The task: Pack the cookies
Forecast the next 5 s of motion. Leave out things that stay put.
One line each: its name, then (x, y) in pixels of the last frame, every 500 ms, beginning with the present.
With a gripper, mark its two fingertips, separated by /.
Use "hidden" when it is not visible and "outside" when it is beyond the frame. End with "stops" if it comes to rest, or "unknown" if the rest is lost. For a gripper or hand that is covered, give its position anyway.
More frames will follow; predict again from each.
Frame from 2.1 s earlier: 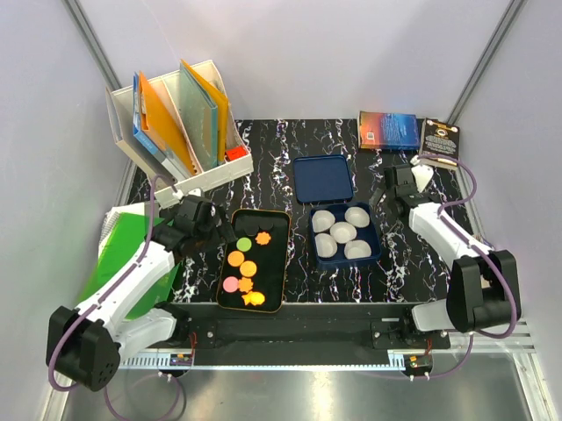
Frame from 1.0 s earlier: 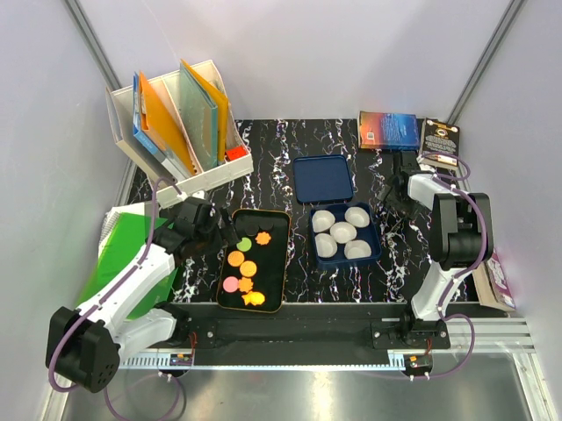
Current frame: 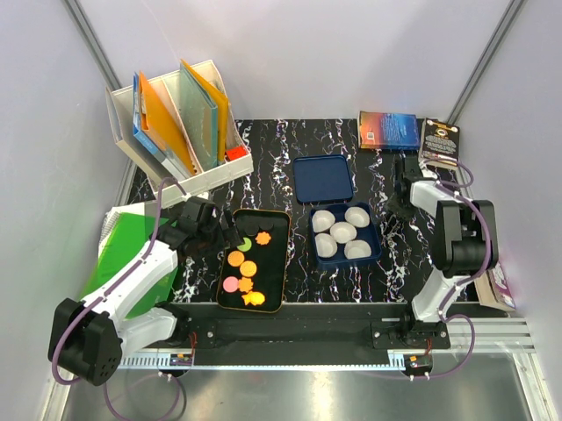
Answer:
metal tongs: (393, 217) (401, 205) (382, 204) (351, 218) (314, 241) (290, 250) (284, 250) (284, 250) (294, 245) (319, 232) (335, 233)
orange flower cookie: (263, 238) (263, 238) (263, 238) (263, 238) (263, 238) (263, 238) (263, 238) (264, 237) (272, 226) (297, 204) (318, 204)
robot's left gripper: (217, 251)/(243, 242) (217, 252)/(243, 242) (217, 254)/(243, 244) (211, 248)/(239, 240) (207, 241)/(236, 236) stops
robot's right gripper: (392, 213)/(402, 220) (396, 206)/(405, 212) (380, 199)/(390, 203) (348, 226)/(359, 227) (309, 256)/(322, 250) (289, 256)/(304, 248) (281, 259)/(297, 249) (283, 260)/(296, 252) (291, 259)/(302, 252) (317, 235)/(330, 229) (341, 237)/(353, 234)

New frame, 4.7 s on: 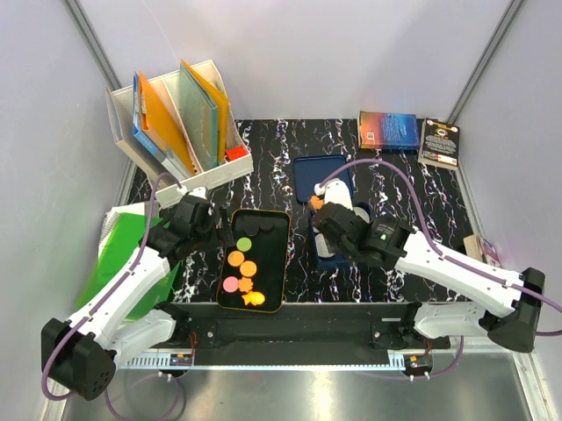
metal tongs: (335, 232) (336, 234) (335, 234) (312, 238) (289, 242) (283, 245) (284, 246) (288, 245) (289, 248) (291, 243) (318, 237)
orange flower cookie: (316, 203) (320, 206) hidden hidden hidden hidden hidden (325, 218) hidden hidden hidden
robot's right gripper: (330, 237)/(343, 233) (337, 238)/(349, 235) (331, 238)/(347, 233) (316, 237)/(333, 232) (285, 253)/(300, 246) (281, 253)/(297, 245) (283, 252)/(298, 245) (286, 251)/(304, 243) (290, 257)/(305, 250) (288, 251)/(299, 246) (310, 236)/(321, 232)

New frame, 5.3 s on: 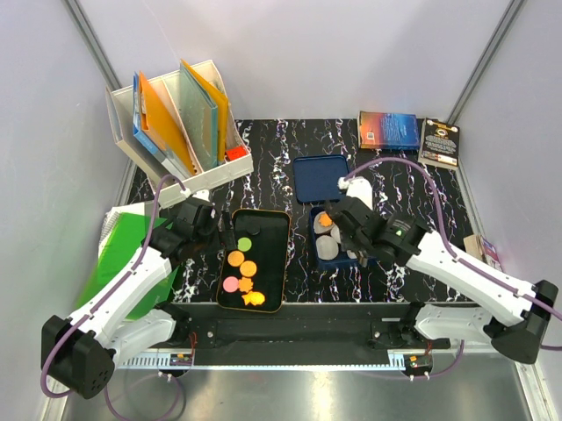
metal tongs: (345, 235) (353, 244) (352, 245) (329, 245) (297, 247) (265, 254) (267, 247) (267, 248) (274, 244) (288, 232) (341, 226)
robot's right gripper: (344, 238)/(356, 236) (353, 247)/(365, 246) (351, 250)/(365, 249) (344, 251)/(362, 249) (285, 263)/(301, 255) (266, 264)/(284, 253) (270, 254)/(288, 245) (267, 256)/(282, 249) (274, 255)/(285, 249) (290, 238)/(301, 233) (346, 231)/(358, 229)

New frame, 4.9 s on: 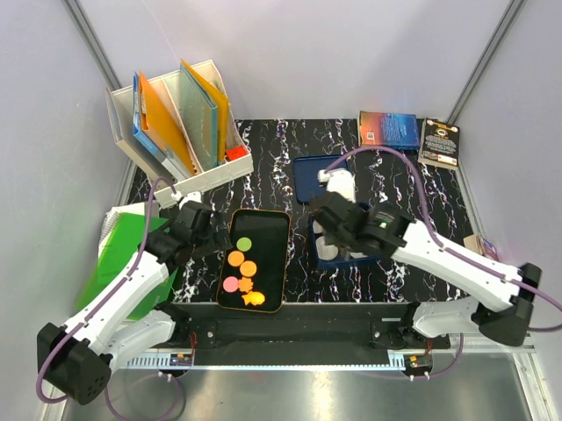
metal tongs: (328, 227) (359, 224) (360, 221) (350, 224) (303, 245) (263, 269) (264, 278) (267, 282) (269, 286) (265, 291) (269, 286)
robot's right gripper: (328, 231)/(340, 229) (363, 232)/(376, 232) (359, 228)/(371, 228) (353, 228)/(370, 228) (292, 255)/(308, 248) (263, 279)/(279, 268) (263, 288)/(278, 276) (269, 290)/(282, 280) (271, 297)/(285, 285) (269, 301)/(281, 290) (276, 292)/(285, 284)

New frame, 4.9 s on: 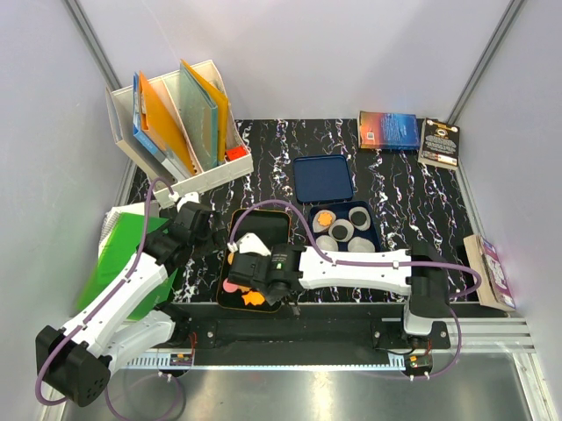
metal tongs: (268, 288) (282, 275) (329, 260) (349, 257) (342, 263) (336, 264) (330, 254) (272, 267) (253, 273) stops
orange round cookie: hidden hidden (336, 221) (337, 224) hidden hidden hidden hidden hidden (326, 249) (326, 249)
robot's left gripper: (197, 249)/(226, 241) (197, 249)/(226, 241) (197, 249)/(227, 241) (197, 250)/(227, 242) (197, 250)/(227, 242) (197, 250)/(227, 242) (197, 250)/(227, 242) (197, 250)/(227, 242) (189, 253)/(218, 242) (181, 256)/(209, 241) (181, 256)/(210, 241)
robot's right gripper: (274, 294)/(284, 286) (288, 278)/(297, 271) (334, 254)/(346, 251) (347, 265)/(359, 263) (343, 270)/(355, 267) (335, 268)/(348, 264) (328, 261)/(344, 257) (273, 281)/(286, 271) (255, 285)/(268, 274) stops

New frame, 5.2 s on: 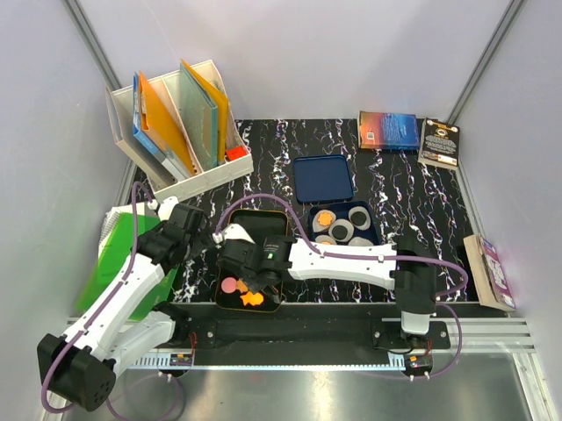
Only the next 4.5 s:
metal tongs: (253, 277) (278, 264) (325, 262) (357, 255) (364, 258) (364, 259) (365, 253) (383, 229) (412, 202) (414, 214)
orange round cookie: hidden hidden (310, 235) (345, 227) (354, 231) hidden hidden hidden (355, 232) (355, 232)
white paper cup: (361, 246) hidden hidden hidden hidden hidden hidden hidden (360, 235) (360, 235)
robot's left gripper: (181, 256)/(210, 241) (181, 256)/(210, 241) (184, 255)/(212, 241) (185, 255)/(214, 241) (187, 256)/(215, 242) (187, 255)/(216, 242) (187, 255)/(216, 242) (188, 255)/(217, 242) (191, 252)/(219, 240) (193, 252)/(222, 240)
robot's right gripper: (255, 284)/(264, 275) (273, 268)/(282, 261) (326, 268)/(337, 264) (353, 257)/(365, 256) (364, 262)/(376, 263) (364, 261)/(379, 262) (363, 260)/(380, 262) (375, 232)/(389, 236) (411, 204)/(418, 208) (409, 211)/(422, 219)

